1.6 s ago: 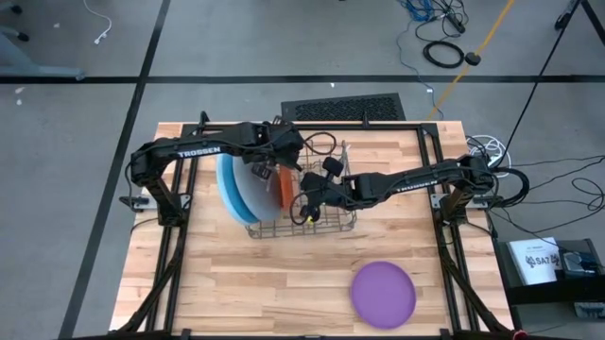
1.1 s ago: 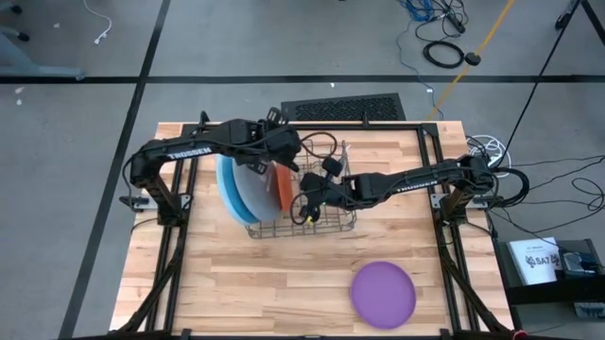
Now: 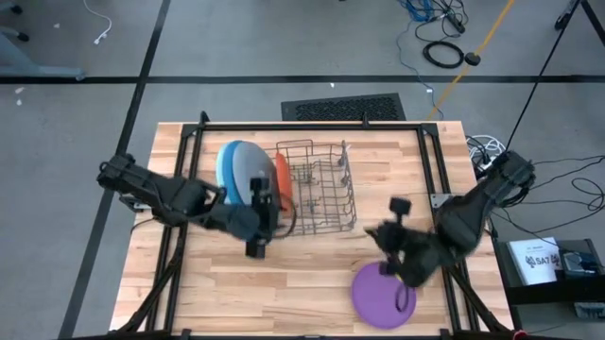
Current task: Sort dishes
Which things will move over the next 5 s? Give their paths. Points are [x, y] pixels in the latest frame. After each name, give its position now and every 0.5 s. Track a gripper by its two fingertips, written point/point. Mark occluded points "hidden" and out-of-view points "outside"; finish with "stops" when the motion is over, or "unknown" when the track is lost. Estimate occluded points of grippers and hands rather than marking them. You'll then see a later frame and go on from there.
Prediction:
purple plate: [383, 295] [383, 295] [383, 295] [383, 295] [383, 295] [384, 295] [383, 293] [377, 280] [348, 245] [331, 204] [321, 171]
robot's left gripper: [287, 209]/[286, 223] [293, 235]/[294, 250] [279, 239]/[282, 252] [264, 239]/[266, 252] [257, 235]/[261, 248] [257, 234]/[261, 247] [257, 234]/[261, 247] [257, 234]/[261, 247] [257, 234]/[261, 247] [260, 219]/[267, 231] [271, 157]/[278, 168]
robot's right gripper: [364, 230]/[364, 230] [385, 272]/[386, 266] [377, 277]/[378, 264] [372, 266]/[373, 253] [388, 269]/[389, 258] [386, 266]/[386, 261] [385, 260]/[385, 259] [378, 248]/[378, 248] [358, 219]/[358, 219] [352, 164]/[352, 164] [352, 163]/[352, 163]

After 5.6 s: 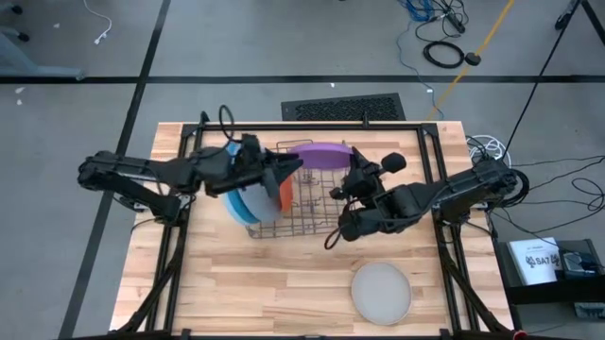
purple plate: [320, 156] [322, 158] [322, 158] [321, 158] [321, 159] [320, 162] [317, 165] [314, 165] [307, 174] [306, 174] [302, 171]
robot's left gripper: [298, 155]/[302, 161] [293, 146]/[298, 154] [286, 162]/[292, 173] [290, 161]/[296, 173] [288, 154]/[295, 166] [298, 150]/[304, 160] [299, 147]/[299, 147] [306, 150]/[306, 150] [303, 150]/[303, 150] [307, 144]/[307, 144] [308, 140]/[307, 142]
robot's right gripper: [352, 148]/[352, 148] [353, 149]/[353, 149] [354, 149]/[354, 149] [353, 151]/[353, 151] [353, 151]/[353, 151] [352, 153]/[352, 153] [348, 160]/[350, 159] [336, 207]/[341, 195] [342, 206]/[342, 205] [329, 172]/[329, 172] [314, 173]/[314, 173]

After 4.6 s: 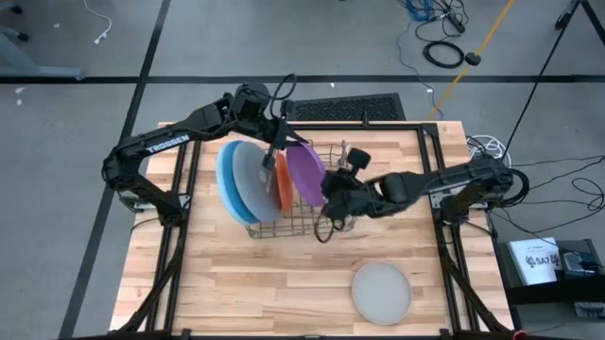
orange plate: [284, 182] [282, 183] [277, 184] [274, 185] stops
robot's left gripper: [307, 144]/[307, 144] [308, 138]/[307, 141] [307, 143]/[306, 146] [307, 154]/[307, 155] [312, 158]/[312, 158] [309, 153]/[309, 153] [307, 156]/[307, 156] [307, 156]/[307, 156] [306, 154]/[306, 155] [307, 154]/[306, 156] [307, 150]/[307, 151]
robot's right gripper: [326, 172]/[326, 171] [312, 173]/[312, 173] [308, 175]/[308, 175] [313, 178]/[313, 178] [327, 178]/[327, 178] [331, 183]/[331, 183] [326, 186]/[326, 186] [316, 181]/[316, 181] [310, 180]/[310, 180] stops

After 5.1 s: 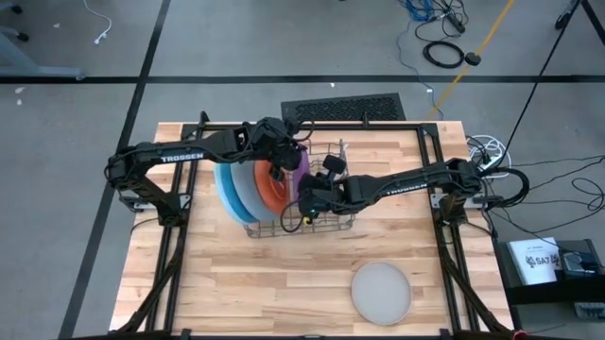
purple plate: [301, 178] [301, 181] [301, 184] [301, 185] [299, 182] [297, 181] [288, 182] [284, 183] stops
robot's left gripper: [307, 150]/[307, 150] [305, 151]/[305, 151] [304, 160]/[304, 160] [303, 158]/[302, 164] [296, 150]/[295, 158] [290, 151]/[290, 159] [275, 145]/[278, 154] [269, 167]/[270, 177] [292, 209]/[290, 219] [280, 237]/[277, 248] [272, 251]/[269, 262]
robot's right gripper: [310, 177]/[310, 177] [314, 177]/[314, 177] [313, 180]/[313, 180] [307, 186]/[307, 186] [308, 187]/[308, 187] [306, 183]/[306, 183] [298, 182]/[298, 182] [305, 191]/[305, 191] [372, 238]/[372, 235] [385, 275]/[385, 264] [386, 268]/[386, 258]

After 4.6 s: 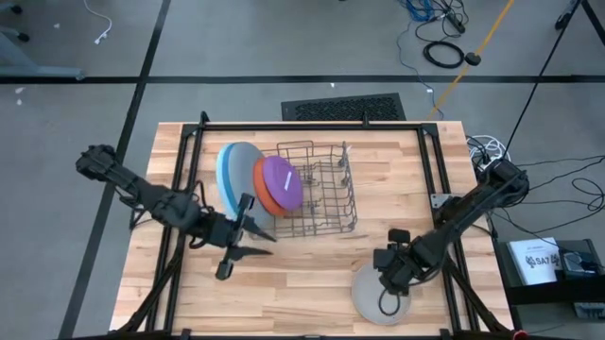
small light gray plate: [381, 293] [376, 294] [372, 295] [347, 249] [324, 204] [306, 175] [307, 173] [309, 167] [308, 164] [307, 179] [305, 185]
robot's left gripper: [277, 243]/[273, 254] [272, 250]/[269, 261] [276, 241]/[274, 252] [283, 215]/[282, 227] [286, 164]/[289, 175] [289, 150]/[292, 159] [292, 156]/[294, 165] [296, 156]/[297, 161] [293, 151]/[294, 153] [298, 163]/[297, 165] [304, 170]/[303, 172]
robot's right gripper: [387, 271]/[388, 260] [384, 266]/[384, 259] [376, 266]/[375, 265] [354, 227]/[354, 227] [357, 165]/[357, 165] [334, 163]/[334, 163] [335, 161]/[336, 161] [335, 160]/[335, 160] [331, 171]/[334, 169] [332, 204]/[336, 196] [337, 171]/[337, 171]

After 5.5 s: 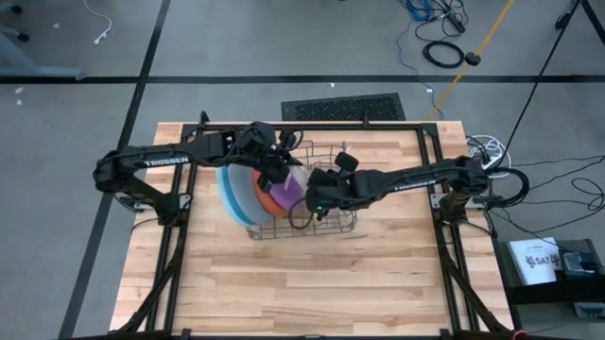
robot's left gripper: [302, 166]/[301, 168] [308, 167]/[305, 172] [303, 166]/[301, 168] [301, 170]/[299, 172] [302, 171]/[301, 173] [306, 168]/[302, 174] [308, 171]/[304, 177] [306, 166]/[303, 172] [305, 160]/[300, 172] [292, 158]/[286, 171] [281, 144]/[277, 157]
robot's right gripper: [322, 176]/[322, 176] [315, 178]/[315, 178] [316, 176]/[316, 176] [312, 181]/[312, 181] [310, 182]/[310, 182] stops

